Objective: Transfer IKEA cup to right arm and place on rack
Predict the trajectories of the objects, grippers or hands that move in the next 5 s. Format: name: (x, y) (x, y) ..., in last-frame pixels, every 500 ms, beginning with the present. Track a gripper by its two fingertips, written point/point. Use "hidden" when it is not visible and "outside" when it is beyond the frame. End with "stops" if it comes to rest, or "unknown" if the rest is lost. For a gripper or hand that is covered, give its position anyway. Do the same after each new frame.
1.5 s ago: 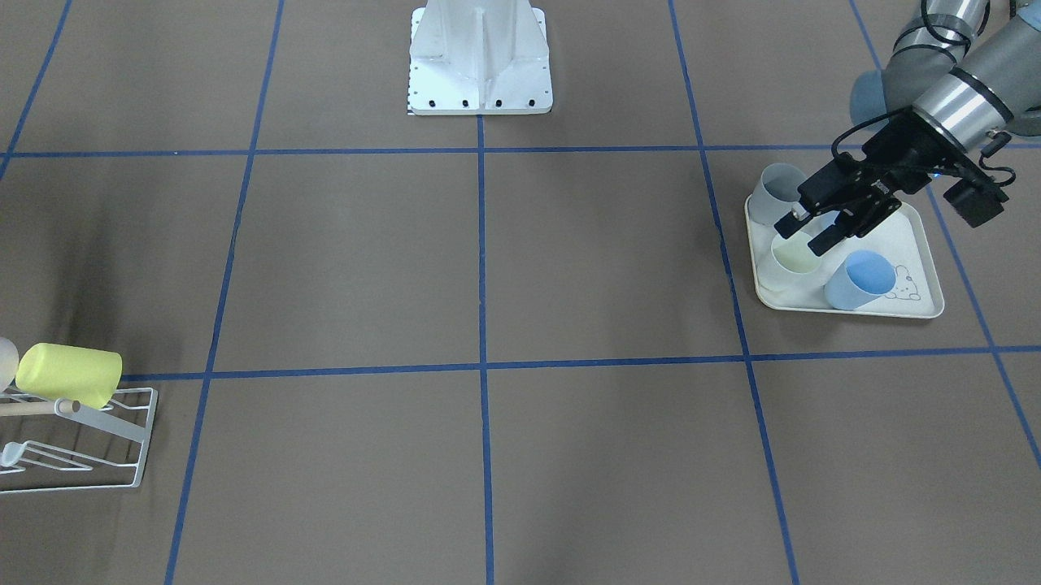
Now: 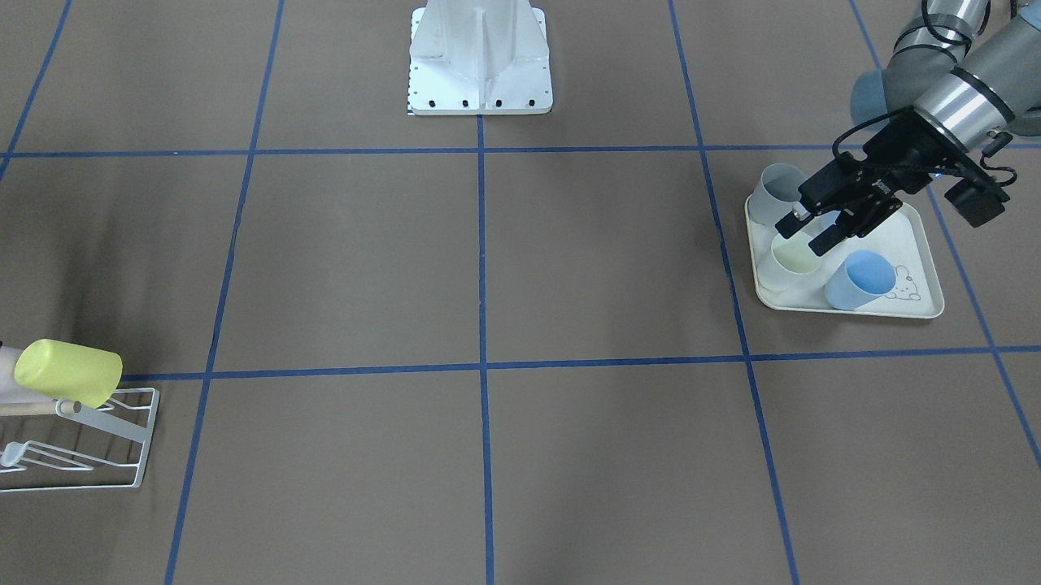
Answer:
light blue cup: (851, 208) (851, 208) (851, 208) (851, 208) (851, 208) (850, 204) (849, 200) (863, 181) (880, 156) (724, 144) (562, 128)
robot's left gripper: (811, 252)/(780, 234) (883, 258)/(845, 241) (935, 243)/(889, 231) (919, 220)/(872, 214) (921, 207)/(873, 203) (905, 205)/(863, 202) (874, 204)/(866, 204) (888, 179)/(887, 179) (879, 156)/(878, 156) (714, 163)/(713, 163) (544, 125)/(543, 125)
robot's right gripper: outside outside (1, 323)/outside (2, 319)/outside (8, 316)/outside (10, 316)/outside (11, 315)/outside (15, 311)/outside (55, 280)/outside (148, 200)/(101, 228) (214, 129)/(188, 168)

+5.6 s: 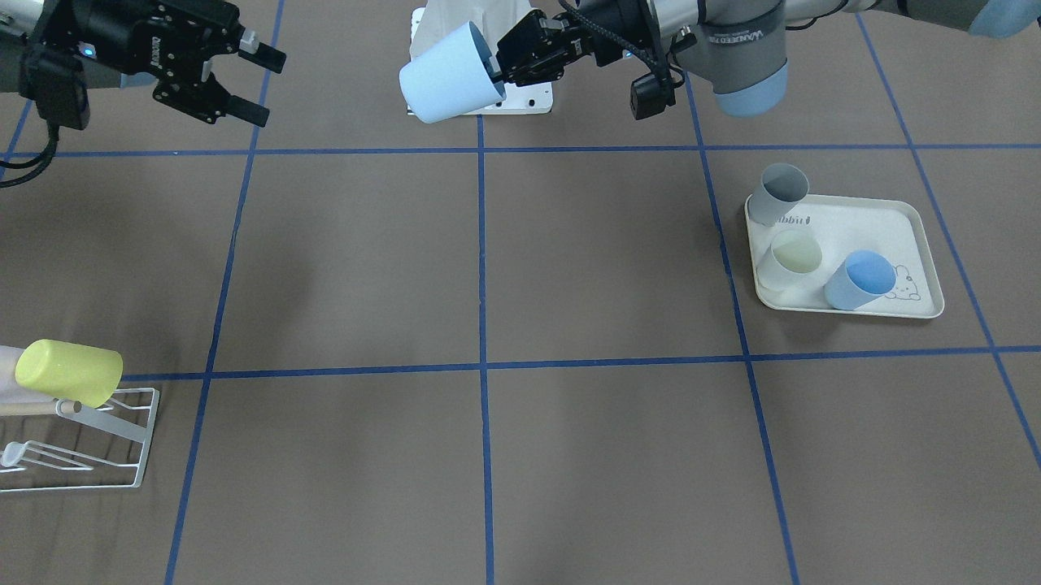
light blue cup: (451, 75) (439, 47) (432, 33) (427, 20) (418, 13) (406, 18) (393, 24) (355, 50) hidden hidden hidden
robot's left gripper: (467, 84)/(466, 84) (455, 59)/(454, 58) (441, 33)/(441, 32) (438, 21)/(437, 20) (436, 13)/(436, 13) (437, 17)/(436, 11) (472, 41)/(471, 12) (581, 121)/(577, 96) (653, 162)/(639, 143) (675, 176)/(660, 160) (677, 180)/(663, 164)
robot's right gripper: (297, 55)/(285, 108) outside/(358, 60) outside/(388, 49) outside/(398, 43) outside/(401, 41) outside/(408, 31) outside/(398, 30) (292, 71)/(296, 115) (95, 197)/(80, 227) outside outside

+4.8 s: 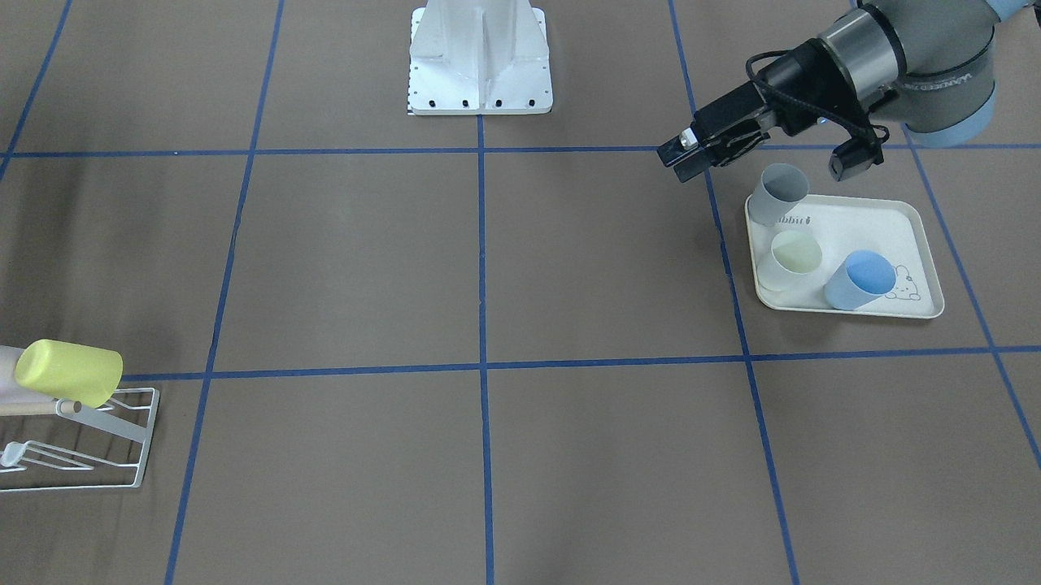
robot's left gripper: (676, 178)/(662, 161) (678, 183)/(664, 168) (683, 186)/(669, 174) (682, 186)/(668, 173) (682, 186)/(668, 173) (682, 186)/(668, 173) (682, 185)/(668, 172) (683, 185)/(668, 171) (701, 194)/(684, 179) (766, 217)/(740, 199) (853, 240)/(817, 226)

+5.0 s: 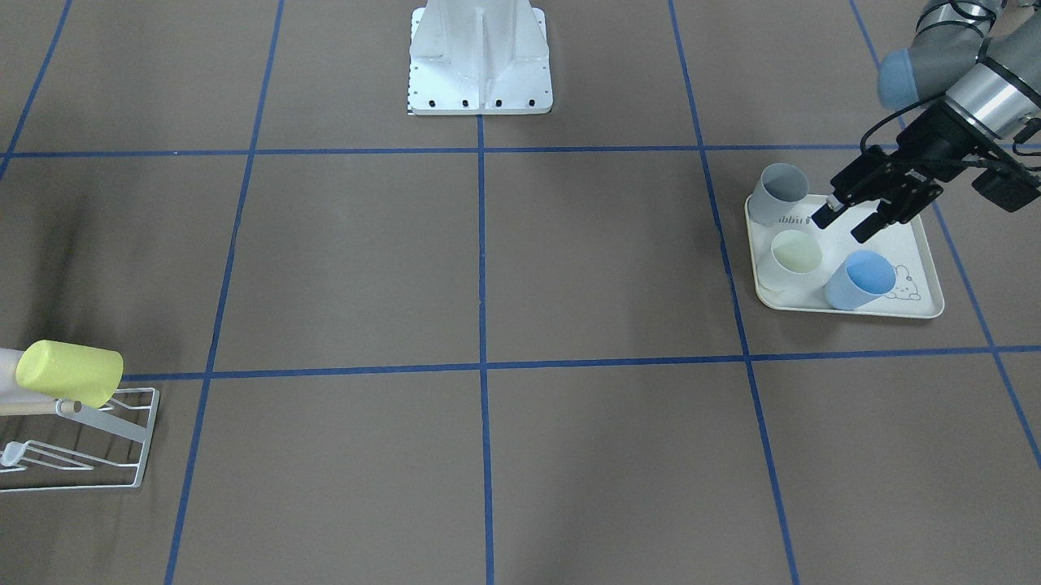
light blue cup: (860, 280) (860, 280) (860, 280) (860, 280) (860, 280) (860, 281) (874, 278) (885, 270) (837, 257) (732, 221) (588, 170)
robot's left gripper: (860, 242)/(822, 228) (920, 263)/(874, 257) (932, 276)/(890, 273) (929, 282)/(890, 282) (913, 282)/(878, 282) (894, 285)/(873, 285) (879, 287)/(878, 287) (930, 271)/(929, 271) (892, 261)/(891, 261) (736, 242)/(736, 242) (579, 195)/(578, 195)
robot's right gripper: outside outside outside outside outside outside outside outside (25, 242)/outside (118, 197)/(84, 227) (207, 143)/(186, 184)

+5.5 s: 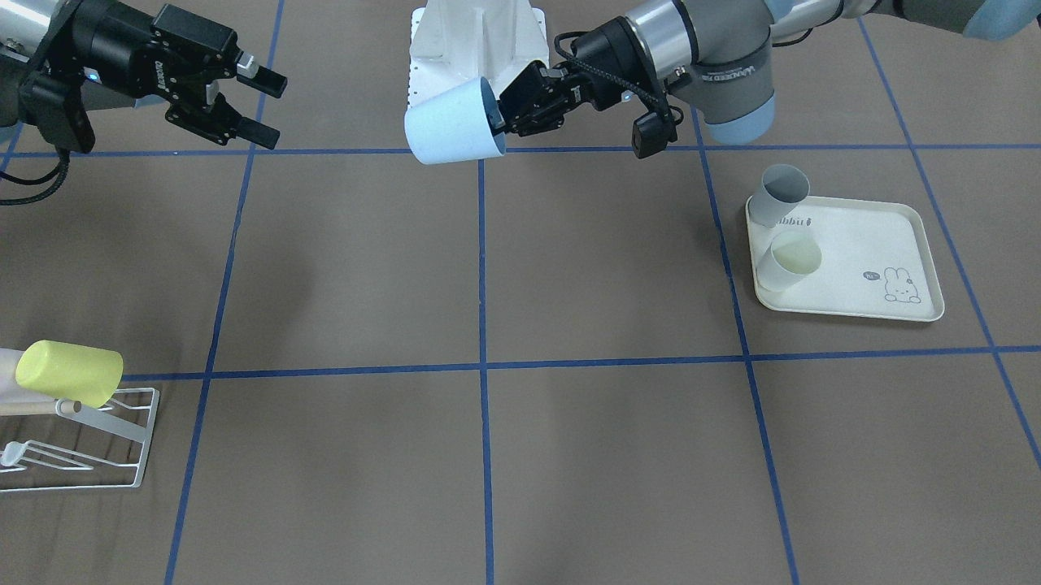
light blue cup: (455, 123) (444, 90) (436, 67) (431, 49) (431, 43) (425, 43) (400, 61) (354, 106) (239, 227) (144, 309) (73, 361)
robot's left gripper: (473, 138)/(472, 137) (456, 98)/(456, 97) (446, 77)/(446, 76) (439, 65)/(439, 65) (437, 58)/(437, 58) (436, 59)/(437, 51) (469, 88)/(479, 61) (561, 176)/(556, 154) (671, 235)/(648, 222) (758, 262)/(733, 250) (773, 263)/(747, 251)
robot's right gripper: (286, 91)/(279, 140) (347, 44)/(348, 103) (382, 18)/(385, 80) (396, 13)/(400, 74) (404, 15)/(406, 71) (411, 23)/(412, 66) (399, 28)/(401, 71) (296, 126)/(299, 165) (159, 268)/(146, 297) (40, 344)/outside outside

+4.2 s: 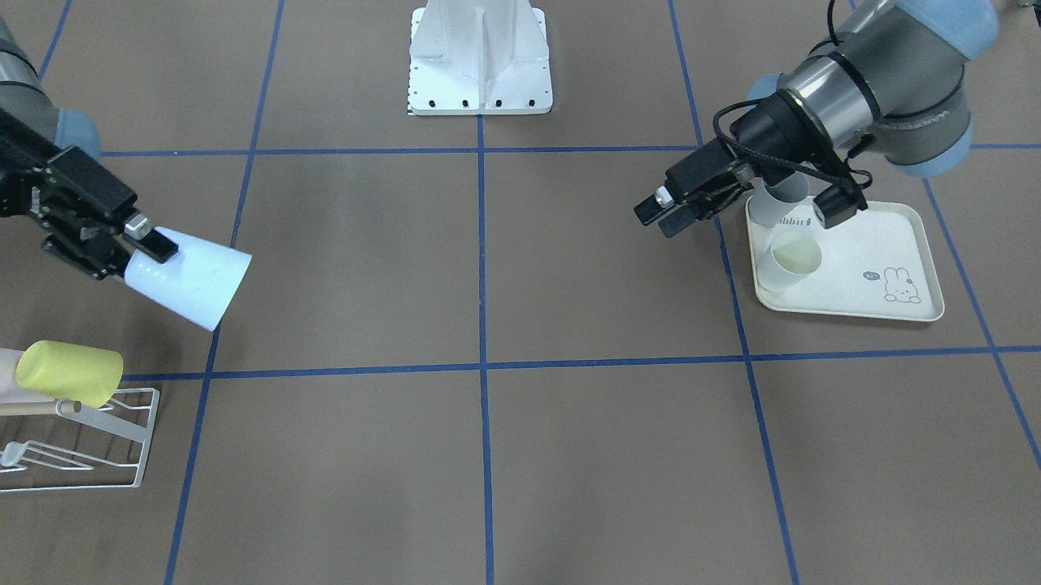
light blue cup: (187, 278) (115, 330) (44, 382) (5, 422) (2, 447) (12, 448) (24, 450) (49, 463) stops
robot's left gripper: (713, 249)/(689, 237) (770, 264)/(744, 251) (773, 263)/(747, 250) (774, 263)/(749, 250) (776, 263)/(751, 250) (776, 263)/(750, 250) (776, 263)/(751, 250) (777, 262)/(751, 250) (789, 262)/(764, 250) (847, 251)/(812, 238) (867, 226)/(829, 218)
robot's right gripper: (108, 308)/(82, 333) (10, 358)/outside outside outside outside outside (10, 445)/outside (29, 443)/outside (43, 443)/outside (41, 433)/outside (37, 377)/outside

